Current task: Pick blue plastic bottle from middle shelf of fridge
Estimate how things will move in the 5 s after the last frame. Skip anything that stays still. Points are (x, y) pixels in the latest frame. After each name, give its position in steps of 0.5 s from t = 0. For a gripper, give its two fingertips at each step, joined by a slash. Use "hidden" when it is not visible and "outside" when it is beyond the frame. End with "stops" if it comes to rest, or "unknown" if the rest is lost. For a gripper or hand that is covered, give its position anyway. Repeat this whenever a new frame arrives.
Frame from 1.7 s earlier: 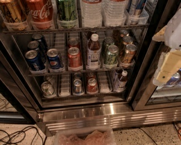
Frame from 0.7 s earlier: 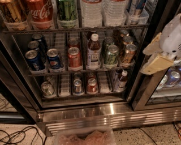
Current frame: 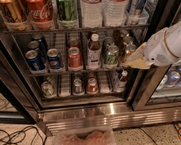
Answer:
robot gripper with yellow fingers: (126, 63)/(127, 59) (122, 64)/(123, 60) (119, 63)/(120, 59) (111, 59)/(113, 56) (110, 54)/(111, 52) (110, 53)/(111, 50) (108, 52)/(110, 49) (105, 53)/(107, 49) (97, 59)/(108, 48) (90, 64)/(109, 46) (85, 62)/(105, 44)

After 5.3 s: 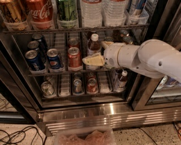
tea bottle with white cap and blue label: (94, 53) (94, 53) (93, 53) (93, 53) (93, 51) (93, 49) (93, 48) (92, 49) (90, 50) (86, 52) (82, 54)
second tea bottle with white cap: (91, 43) (91, 43) (90, 42) (88, 41) (88, 41) (90, 43) (92, 45) (92, 47) (92, 48) (93, 51) (93, 51)
robot gripper with yellow fingers: (83, 60)/(102, 43) (82, 58)/(101, 41) (83, 54)/(100, 41) (84, 54)/(98, 42) (84, 52)/(98, 40) (84, 51)/(98, 39) (83, 49)/(97, 37) (82, 51)/(96, 37) (80, 52)/(94, 38) (75, 53)/(89, 38) (70, 56)/(85, 40)

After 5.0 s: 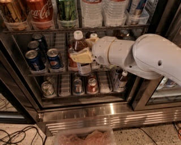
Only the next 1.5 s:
tea bottle with white cap and blue label: (82, 54) (78, 58) (80, 60) (83, 62)
robot gripper with yellow fingers: (70, 56)/(85, 40) (66, 60)/(81, 43) (68, 62)/(84, 45) (70, 65)/(86, 48)

